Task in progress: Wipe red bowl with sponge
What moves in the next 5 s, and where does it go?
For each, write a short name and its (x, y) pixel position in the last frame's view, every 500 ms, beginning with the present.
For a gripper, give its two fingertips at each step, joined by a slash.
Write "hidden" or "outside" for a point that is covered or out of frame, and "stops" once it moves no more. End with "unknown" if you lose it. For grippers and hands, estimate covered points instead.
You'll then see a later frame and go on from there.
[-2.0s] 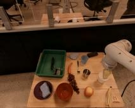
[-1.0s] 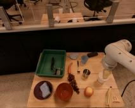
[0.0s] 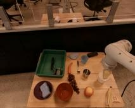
robot's right gripper: (104, 79)/(100, 64) (99, 83)/(91, 67) (91, 87)/(81, 71) (84, 88)/(73, 73) (84, 88)/(73, 73) (84, 85)/(71, 72) (77, 81)/(63, 72) (68, 80)/(52, 75) (64, 80)/(48, 77) (64, 80)/(47, 77) (56, 76)/(40, 81)

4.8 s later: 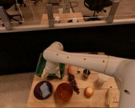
robot's right gripper: (60, 78)/(43, 80) (54, 75)/(38, 81) (53, 75)/(38, 81) (51, 77)/(37, 85) (51, 79)/(36, 87) (51, 80)/(36, 88) (52, 81)/(37, 89) (50, 83)/(39, 88) (50, 84)/(39, 89) (50, 84)/(39, 90) (49, 85)/(39, 91)

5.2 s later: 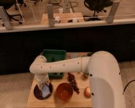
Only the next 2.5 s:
blue sponge: (45, 90) (45, 91) (44, 91) (45, 89) (53, 86) (60, 84)
robot's right gripper: (49, 85)/(39, 91) (48, 86)/(40, 92) (46, 88)/(42, 90) (48, 85)/(43, 87) (57, 80)/(52, 82) (63, 80)/(59, 81)

